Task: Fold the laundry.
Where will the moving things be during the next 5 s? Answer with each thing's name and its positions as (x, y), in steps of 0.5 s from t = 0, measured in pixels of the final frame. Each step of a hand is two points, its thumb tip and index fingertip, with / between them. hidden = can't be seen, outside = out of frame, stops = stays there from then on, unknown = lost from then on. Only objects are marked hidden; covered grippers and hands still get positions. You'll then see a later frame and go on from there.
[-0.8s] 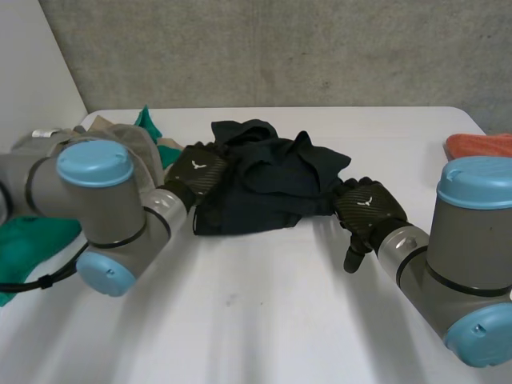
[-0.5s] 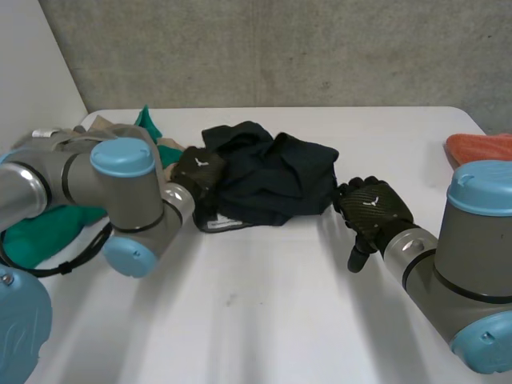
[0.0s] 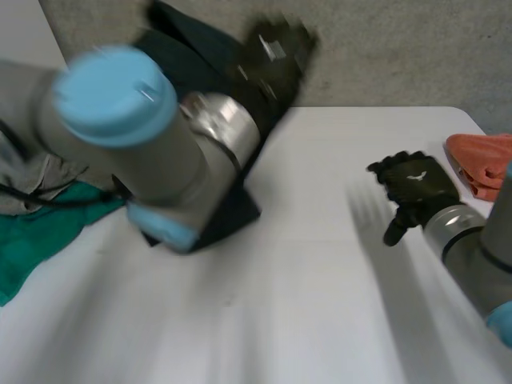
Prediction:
dark navy shorts: (200, 128) (252, 230) (252, 230) (252, 190) (272, 88) (254, 142) (264, 200) (268, 203) (274, 196) (280, 189) (287, 176)
left robot hand: (282, 88)/(312, 42) (242, 154)/(273, 53) (162, 250)/(178, 200) (132, 160)/(146, 132) (132, 8)/(144, 0) (160, 132)/(170, 100) (190, 220)/(200, 196) (170, 293)/(196, 250) (160, 254)/(184, 216) (150, 216)/(171, 182) (161, 121)/(175, 91)
right robot hand: (389, 242)/(369, 168) (396, 234)/(375, 160) (289, 309)/(283, 232) (390, 130)/(374, 102) (396, 12)/(386, 0) (356, 122)/(340, 90) (364, 226)/(345, 192) (374, 278)/(346, 232) (386, 250)/(358, 214) (397, 222)/(371, 196) (391, 150)/(375, 125)

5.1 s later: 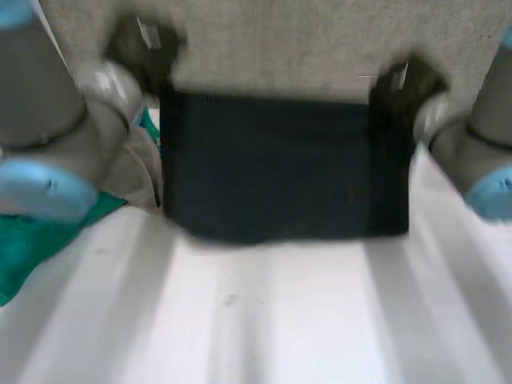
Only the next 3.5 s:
dark navy shorts: (286, 166) (330, 84) (332, 146) (326, 188) (289, 215) (274, 238) (267, 260) (260, 282)
left robot hand: (166, 88)/(178, 58) (144, 85)/(157, 24) (207, 223)/(209, 155) (209, 236)/(212, 200) (128, 195)/(142, 168) (122, 239)/(136, 213) (139, 305)/(151, 281) (156, 372)/(166, 349)
right robot hand: (387, 124)/(374, 100) (388, 44)/(374, 16) (341, 109)/(324, 85) (332, 101)/(310, 74) (374, 157)/(356, 134) (386, 210)/(368, 188) (389, 257)/(369, 235) (392, 304)/(370, 282)

